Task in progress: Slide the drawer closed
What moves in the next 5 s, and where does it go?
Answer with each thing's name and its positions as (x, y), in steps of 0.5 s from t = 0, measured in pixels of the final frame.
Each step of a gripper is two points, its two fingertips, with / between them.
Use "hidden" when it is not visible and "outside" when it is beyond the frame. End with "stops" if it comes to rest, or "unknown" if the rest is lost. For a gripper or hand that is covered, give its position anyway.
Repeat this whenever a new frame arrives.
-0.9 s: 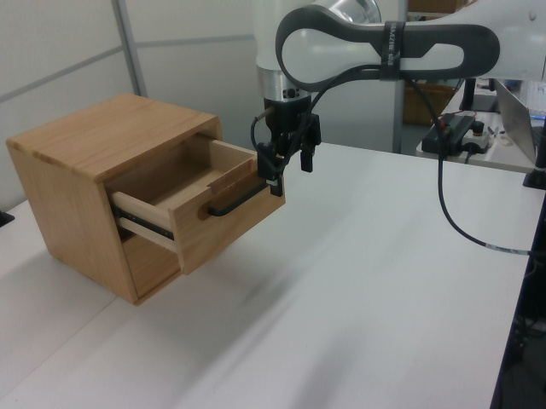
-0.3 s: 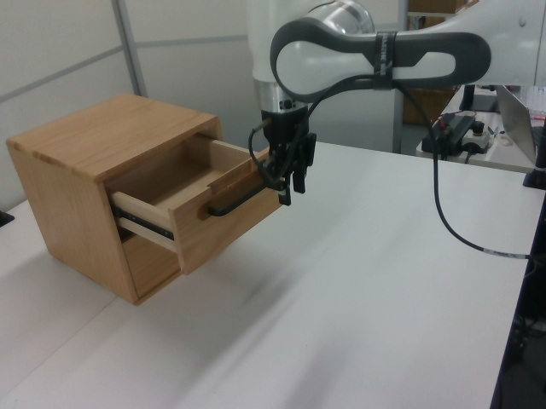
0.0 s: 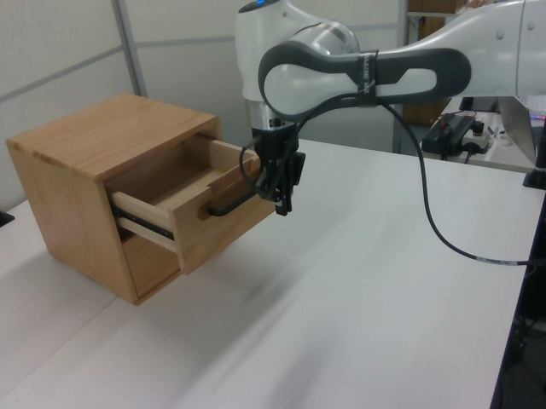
wooden drawer with black handle: (201, 199) (201, 199) (195, 196) (181, 191) (171, 186) (167, 184) (167, 184) (165, 183) (161, 181) stops
gripper: (288, 210)/(283, 215) (264, 225)/(263, 225) (248, 218)/(248, 218) (215, 201)/(215, 201) (191, 191)/(191, 192) (184, 197)/(184, 197) (198, 182)/(198, 182) (199, 179)/(198, 179) (188, 170)/(188, 170) (207, 183)/(207, 183) (273, 183)/(273, 183)

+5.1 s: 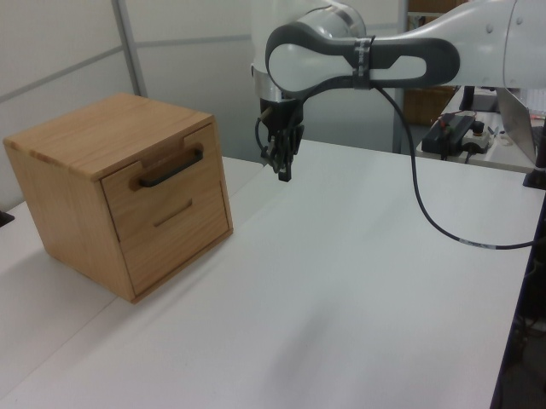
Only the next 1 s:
gripper: (283, 181)/(282, 182) (300, 179)/(289, 192) (310, 173)/(290, 195)

